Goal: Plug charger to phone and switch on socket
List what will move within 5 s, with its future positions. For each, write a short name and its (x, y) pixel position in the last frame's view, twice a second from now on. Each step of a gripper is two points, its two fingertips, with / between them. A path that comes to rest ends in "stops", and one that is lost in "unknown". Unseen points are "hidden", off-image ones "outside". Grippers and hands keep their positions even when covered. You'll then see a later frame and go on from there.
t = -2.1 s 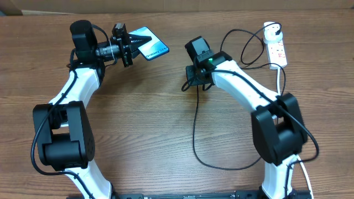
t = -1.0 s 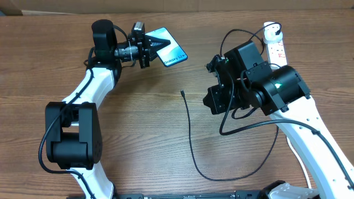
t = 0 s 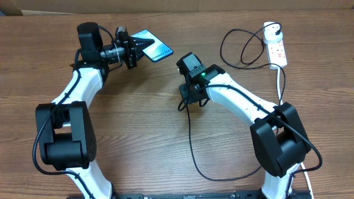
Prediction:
robot's right gripper: (186, 97)/(196, 94) (180, 105)/(188, 101) (179, 101)/(187, 98) (183, 99)/(189, 97) (182, 99)/(188, 96) (182, 98)/(186, 96) (182, 97)/(186, 95) (182, 97)/(185, 96) (182, 97)/(184, 96) (183, 96)/(183, 96) (182, 98)/(182, 98)

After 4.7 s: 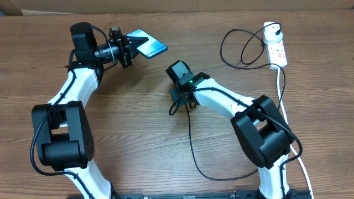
blue Galaxy smartphone: (146, 44) (146, 44) (146, 44) (146, 44) (147, 46) (151, 49) (159, 52) (163, 53) stops
black charger cable plug: hidden hidden (186, 92) (181, 89) (179, 87) (177, 86) (176, 87) (175, 84) (180, 79) stops
robot's left gripper: (148, 42)/(148, 42) (148, 42)/(148, 42) (148, 42)/(148, 42) (148, 42)/(148, 42) (149, 42)/(149, 42) (155, 46)/(155, 46) (164, 51)/(164, 50) (166, 51)/(166, 51) stops
robot's right gripper: (183, 96)/(183, 96) (183, 100)/(183, 100) (186, 94)/(186, 94) (182, 96)/(182, 96) (180, 92)/(180, 92) (179, 91)/(179, 91) (178, 92)/(178, 92) (177, 89)/(177, 89) (182, 84)/(182, 84) stops

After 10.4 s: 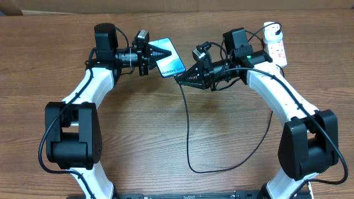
blue Galaxy smartphone: (167, 58) (167, 58) (169, 59) (170, 60) (172, 60) (169, 61) (166, 62) (166, 63) (170, 69) (174, 75) (174, 80)
black charger cable plug: (176, 77) (176, 77) (177, 78) (179, 79) (180, 81) (178, 81) (177, 82) (179, 85) (182, 92) (184, 97) (183, 101)
robot's left gripper: (171, 56)/(171, 55) (171, 56)/(171, 55) (172, 56)/(172, 56) (176, 58)/(176, 58) (175, 57)/(175, 57) (168, 54)/(168, 54) (169, 59)/(169, 59) (167, 61)/(168, 61) (172, 66)/(173, 66) (177, 76)/(177, 76) (177, 77)/(177, 77)
robot's right gripper: (179, 82)/(179, 82) (179, 82)/(179, 82) (179, 81)/(179, 81) (177, 75)/(180, 85) (179, 73)/(183, 84) (212, 68)/(221, 83) (237, 74)/(249, 87) (248, 74)/(259, 86) (255, 67)/(266, 79) (259, 60)/(270, 73) (264, 58)/(275, 71)

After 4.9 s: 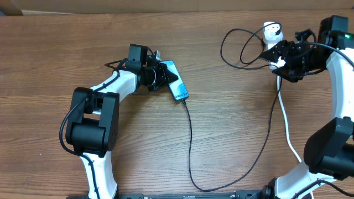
robot's left gripper: (177, 78)/(177, 78) (174, 77)/(175, 77) (168, 78)/(172, 76) (167, 78)/(174, 75) (160, 79)/(168, 74) (152, 77)/(160, 73) (140, 66)/(148, 62) (140, 69)/(147, 66) stops
robot's right gripper: (261, 58)/(272, 71) (271, 60)/(283, 74) (272, 62)/(284, 75) (272, 62)/(285, 76) (275, 62)/(288, 75) (293, 57)/(296, 59) (303, 35)/(303, 35) (291, 39)/(291, 39) (284, 48)/(284, 48) (284, 42)/(284, 42) (279, 43)/(279, 43)

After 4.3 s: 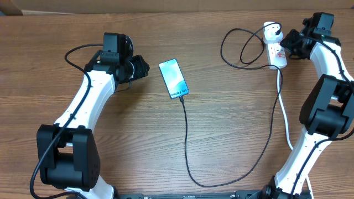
robot's right gripper: (285, 44)/(285, 44) (278, 41)/(278, 41) (281, 44)/(282, 44) (280, 43)/(283, 45) (273, 45)/(283, 48) (271, 42)/(281, 44) (269, 42)/(279, 43) (270, 42)/(281, 44) (269, 44)/(280, 46) (269, 43)/(280, 45) (270, 44)/(274, 44)

